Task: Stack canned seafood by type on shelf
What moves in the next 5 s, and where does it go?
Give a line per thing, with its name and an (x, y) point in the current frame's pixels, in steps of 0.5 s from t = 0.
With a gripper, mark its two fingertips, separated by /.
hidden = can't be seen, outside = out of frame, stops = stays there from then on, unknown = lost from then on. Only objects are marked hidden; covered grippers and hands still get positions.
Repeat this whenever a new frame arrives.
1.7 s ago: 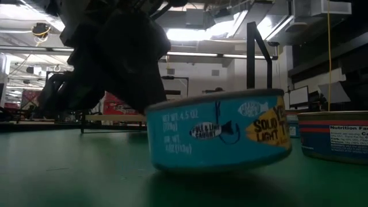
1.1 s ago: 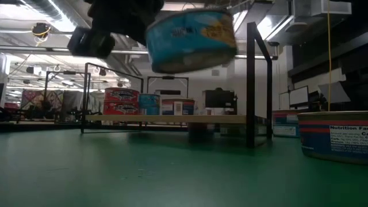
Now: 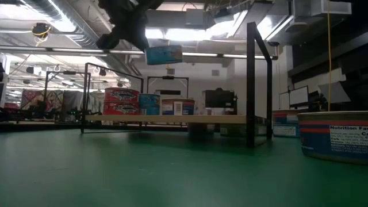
teal tuna can: (163, 55) (158, 65) (152, 74) (149, 79) (148, 81) (146, 82) (145, 83) (144, 84) (143, 86) (146, 88) (146, 89)
robot's left gripper: (149, 54)/(149, 54) (142, 67)/(142, 67) (140, 69)/(140, 69) (136, 76)/(136, 76) (135, 76)/(135, 76) (133, 77)/(134, 77) (132, 78)/(132, 78) (131, 79)/(131, 79) (130, 79)/(132, 79) (131, 79)/(136, 77) (138, 68)/(140, 67)
robot's right gripper: outside outside outside outside (305, 2)/outside stops

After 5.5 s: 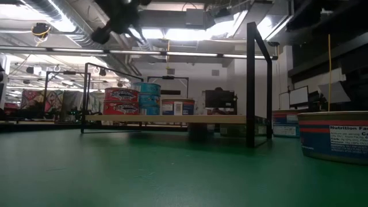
robot's left gripper: (145, 43)/(146, 42) (162, 18)/(163, 15) outside outside outside stops
robot's right gripper: (313, 29)/(289, 25) (338, 26)/(304, 30) (357, 42)/(315, 45) (352, 41)/(318, 58) outside outside outside outside outside outside outside

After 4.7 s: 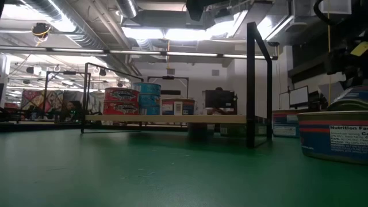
robot's right gripper: outside outside outside outside outside outside outside (366, 53)/outside (339, 77)/outside (334, 92)/outside (324, 96)/outside

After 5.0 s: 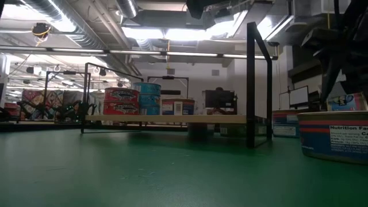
blue can with red stripe: (348, 110) (349, 110) (350, 110) (354, 111) (359, 111) (362, 112) hidden hidden (365, 98) (358, 72) (342, 12)
robot's right gripper: (324, 96)/outside (319, 97)/(366, 113) (323, 100)/outside (327, 105)/outside (328, 107)/outside (340, 111)/outside (354, 115)/outside (364, 116)/outside outside (361, 61)/outside outside/(343, 2)

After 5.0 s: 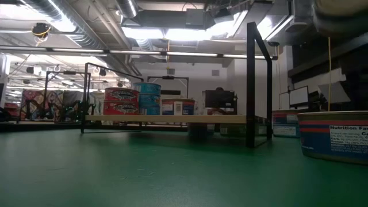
blue can with red stripe: (342, 12) hidden (236, 5) (207, 34) (177, 62) (163, 86) (160, 97) (157, 97) (156, 103) stops
robot's left gripper: outside outside outside outside (150, 15)/(151, 15) (147, 20)/(148, 19) (141, 32)/(142, 32) stops
robot's right gripper: outside/(343, 2) outside outside (204, 31)/(200, 27) (169, 62)/(167, 54) (156, 86)/(155, 76) (156, 99)/(155, 89) (151, 100)/(150, 88) (152, 102)/(150, 88) (153, 102)/(151, 89) (158, 83)/(155, 72)

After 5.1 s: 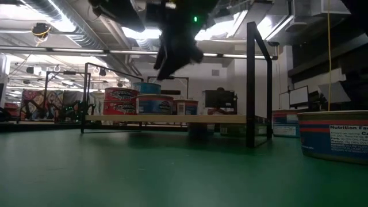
robot's right gripper: (159, 75)/(157, 65) (188, 50)/(182, 48) (210, 53)/(210, 53) (223, 68)/(225, 74) (241, 86)/(244, 91) (248, 101)/(248, 106) (256, 120)/(255, 124) (248, 123)/(247, 125) (248, 125)/(247, 127) stops

